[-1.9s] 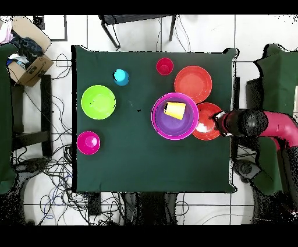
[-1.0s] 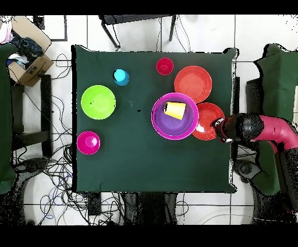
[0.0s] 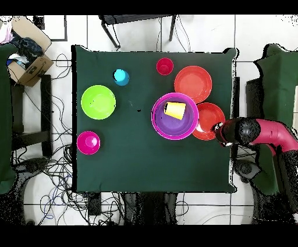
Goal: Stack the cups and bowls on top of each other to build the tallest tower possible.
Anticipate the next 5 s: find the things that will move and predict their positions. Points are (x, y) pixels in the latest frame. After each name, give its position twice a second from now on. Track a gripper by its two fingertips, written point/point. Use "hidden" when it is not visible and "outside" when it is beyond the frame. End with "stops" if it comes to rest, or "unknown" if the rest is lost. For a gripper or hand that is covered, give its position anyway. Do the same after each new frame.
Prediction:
shallow orange bowl: (207, 121) (207, 122) (209, 124) stops
gripper: (217, 140)/(212, 132) (215, 142)/(211, 135) (215, 143)/(211, 136) (215, 143)/(211, 136) (213, 143)/(210, 137) (216, 141)/(214, 139) (220, 140)/(220, 139) (219, 141)/(218, 141) (217, 142)/(217, 142) (221, 146)/(216, 139) (222, 147)/(217, 140)

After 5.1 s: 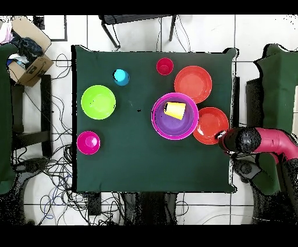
shallow orange bowl: (210, 126) (210, 126) (210, 126) (211, 125) (212, 125) (216, 126) (220, 129) (223, 132) (226, 132) (228, 133) (226, 131)
gripper: (221, 147)/(216, 140) (219, 144)/(214, 137) (215, 144)/(211, 138) (217, 141)/(215, 138) (220, 140)/(219, 137) (226, 140)/(226, 139) (229, 144)/(229, 144) (232, 148)/(232, 148) (235, 149)/(235, 149) stops

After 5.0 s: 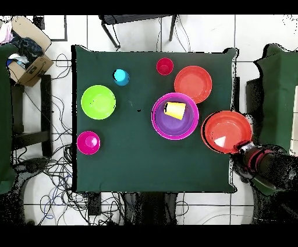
shallow orange bowl: (227, 132) (218, 125) (205, 117) (188, 110) (176, 104) (166, 99) (163, 94) (163, 89) (166, 89) (173, 91) (175, 94)
gripper: (236, 150)/(236, 150) (229, 143)/(229, 143) (212, 134)/(212, 134) (198, 127)/(198, 127) (187, 120)/(187, 120) (177, 116)/(177, 116) (173, 112)/(173, 112) (174, 106)/(174, 106) (175, 106)/(175, 106) (181, 109)/(181, 109) (184, 110)/(184, 110)

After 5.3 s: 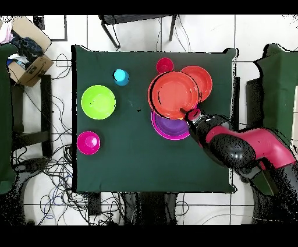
shallow orange bowl: (174, 95) (173, 98) (174, 99) (173, 101) (174, 103) (174, 105) (173, 108) (172, 112) (171, 112) (169, 112) (166, 124)
gripper: (183, 112)/(183, 112) (183, 114)/(183, 114) (183, 115)/(183, 115) (182, 116)/(182, 116) (183, 118)/(183, 118) (184, 119)/(184, 119) (185, 124)/(181, 119) (187, 126)/(182, 121) (186, 126)/(182, 120) (180, 124)/(174, 117) (170, 121)/(163, 114)

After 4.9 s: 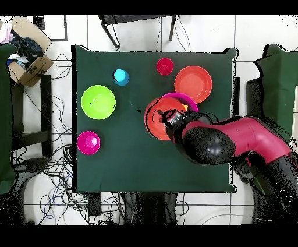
shallow orange bowl: (166, 119) (152, 138) (129, 152) stops
large magenta bowl: (175, 116) (166, 123) (154, 130) stops
purple bowl: (174, 117) (165, 125) (153, 132) stops
yellow cup: (177, 111) (166, 121) (150, 133) (152, 134) stops
gripper: (171, 121)/(164, 114) (173, 119)/(167, 111) (181, 115)/(175, 108) (179, 117)/(174, 108) (172, 115)/(170, 104) (182, 94)/(185, 83) (194, 90)/(199, 80) (187, 96)/(194, 87) (175, 98)/(182, 90) (170, 103)/(178, 95) (175, 108)/(183, 101)

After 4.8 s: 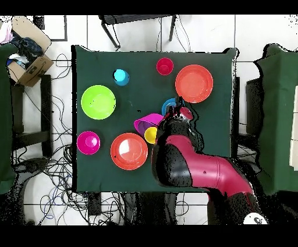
gripper: (172, 105)/(180, 98) (179, 112)/(187, 106) (181, 121)/(189, 116) (172, 128)/(179, 123) (163, 132)/(169, 127) (159, 138)/(166, 134) (161, 146)/(168, 142) (162, 150)/(168, 147) (162, 151)/(168, 147) (160, 148)/(166, 145) (161, 147)/(167, 144)

